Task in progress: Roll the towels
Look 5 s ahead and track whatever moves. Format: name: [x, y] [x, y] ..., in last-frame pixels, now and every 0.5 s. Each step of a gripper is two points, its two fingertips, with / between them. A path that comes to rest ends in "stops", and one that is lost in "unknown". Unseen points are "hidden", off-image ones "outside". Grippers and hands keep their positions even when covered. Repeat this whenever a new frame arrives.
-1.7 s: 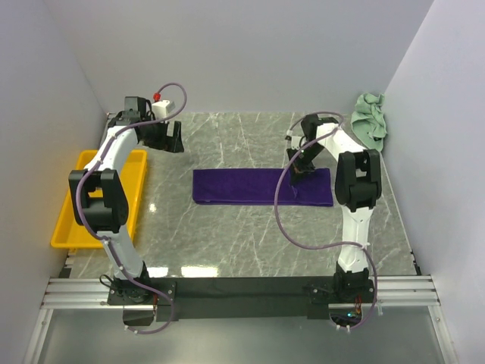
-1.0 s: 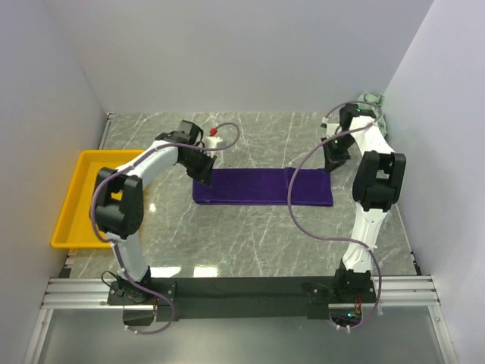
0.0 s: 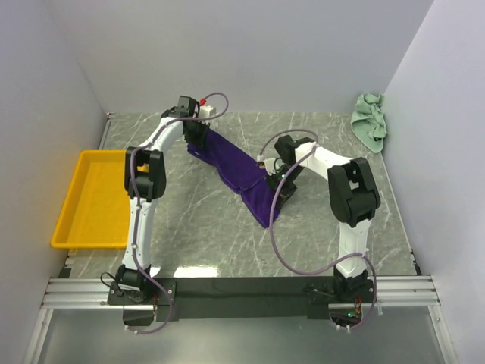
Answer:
purple towel: [241, 173] [242, 175] [244, 178] [244, 184] [244, 184] [244, 184] [244, 184] [244, 185] [243, 196] [242, 186] [242, 186]
robot's left gripper: [204, 147]/[206, 148] [206, 147]/[210, 148] [214, 158]/[217, 159] [228, 150]/[232, 151] [215, 143]/[226, 146] [217, 186]/[223, 203] [240, 225]/[240, 243] [243, 238]/[243, 243] [242, 250]/[242, 250] [241, 214]/[241, 214] [222, 189]/[228, 204]
robot's right gripper: [276, 208]/[277, 208] [283, 190]/[284, 190] [282, 211]/[282, 210] [260, 229]/[261, 228] [263, 207]/[266, 205] [258, 187]/[261, 186] [253, 187]/[256, 187] [274, 165]/[276, 165] [287, 160]/[290, 160] [287, 164]/[290, 164] [283, 176]/[285, 176]

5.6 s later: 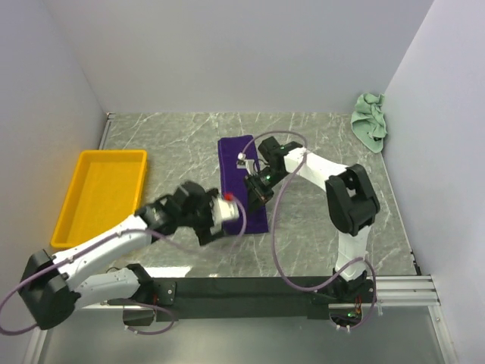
purple towel: [242, 186] [242, 186] [242, 186] [241, 184] [240, 184] [237, 184] [233, 185] [230, 188] [230, 195] [227, 193] [214, 188]
robot's left gripper: [215, 208]/[221, 235] [237, 220]/[237, 239] [240, 227]/[240, 230] [238, 225]/[238, 226] [237, 223]/[238, 223] [236, 222]/[237, 222] [220, 219]/[222, 219] [206, 201]/[209, 202] [217, 161]/[219, 161] [224, 166]/[225, 166] [202, 157]/[205, 156]
robot's right gripper: [248, 213]/[248, 213] [246, 219]/[247, 219] [246, 213]/[253, 212] [287, 177]/[297, 169] [258, 229]/[261, 213] [246, 223]/[246, 221] [232, 222]/[232, 222] [228, 233]/[228, 233] [231, 238]/[231, 238] [229, 237]/[229, 237] [221, 230]/[221, 230]

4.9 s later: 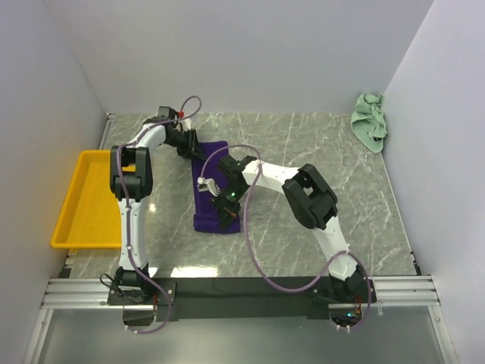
robot's left gripper: [203, 160]/[205, 159] [165, 129]/[181, 127] [154, 152]/[171, 167] [208, 226]/[207, 246] [210, 224]/[210, 237] [212, 229]/[211, 232] [210, 227]/[210, 229] [210, 225]/[210, 225] [210, 224]/[210, 225] [208, 222]/[209, 222] [191, 189]/[193, 190]
robot's right gripper: [222, 230]/[222, 230] [220, 231]/[220, 231] [220, 233]/[220, 233] [222, 234]/[222, 234] [222, 233]/[222, 233] [226, 222]/[228, 222] [259, 183]/[263, 183] [254, 191]/[261, 181] [224, 227]/[226, 213] [223, 222]/[223, 222] [223, 225]/[223, 225]

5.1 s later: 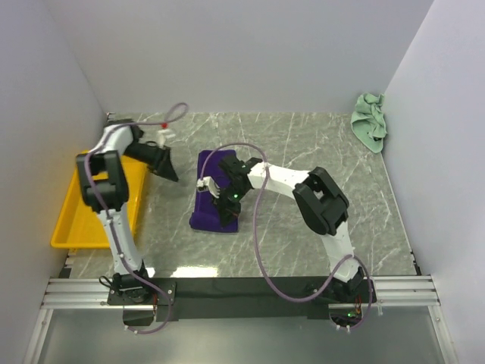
robot's left gripper: [176, 178]/[179, 180] [182, 194]/[187, 205] [208, 215]/[207, 232] [209, 227]/[209, 227] [210, 224]/[210, 225] [210, 221]/[211, 221] [210, 220]/[211, 221] [208, 218]/[209, 219] [175, 187]/[178, 190] [177, 209]/[181, 225] [204, 216]/[204, 229]
robot's right gripper: [222, 226]/[222, 226] [222, 228]/[222, 228] [222, 227]/[222, 227] [226, 222]/[229, 220] [258, 196]/[264, 190] [247, 227]/[252, 211] [221, 224]/[220, 216] [219, 220]/[219, 220] [221, 226]/[221, 226] stops

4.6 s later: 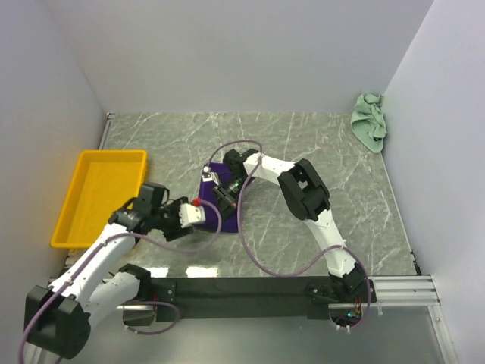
robot's left gripper: [185, 215]/[188, 232] [207, 214]/[207, 224] [208, 219]/[208, 219] [214, 219]/[214, 219] [217, 222]/[217, 222] [220, 225]/[220, 226] [219, 224]/[219, 224] [201, 199]/[204, 201] [163, 159]/[176, 178] [191, 198]/[198, 221] [207, 213]/[208, 230]
robot's right gripper: [219, 225]/[219, 225] [219, 224]/[219, 224] [223, 209]/[228, 207] [275, 157]/[282, 154] [262, 202]/[266, 195] [238, 228]/[240, 214] [231, 227]/[231, 220] [220, 223]/[220, 223] stops

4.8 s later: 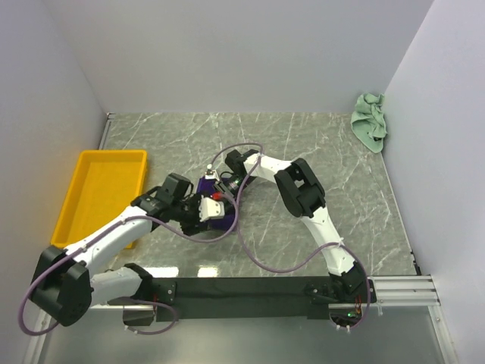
purple towel: [215, 204] [215, 204] [215, 203] [215, 202] [215, 201] [215, 201] [215, 202] [217, 207] [219, 210] [221, 213] [224, 216]
robot's left gripper: [204, 211]/[205, 230] [209, 220]/[209, 222] [210, 222]/[210, 222] [211, 215]/[211, 215] [212, 213]/[212, 213] [212, 212]/[212, 212] [204, 199]/[207, 202] [177, 181]/[183, 187] [200, 219]/[201, 234] [214, 220]/[214, 224] [215, 225]/[215, 227]
robot's right gripper: [216, 222]/[216, 222] [217, 221]/[217, 221] [231, 201]/[237, 199] [266, 190]/[273, 182] [235, 212]/[238, 200] [222, 216]/[222, 209] [224, 212]/[224, 212] [227, 218]/[227, 218] [226, 224]/[226, 224] [227, 224]/[227, 224] [240, 188]/[245, 184]

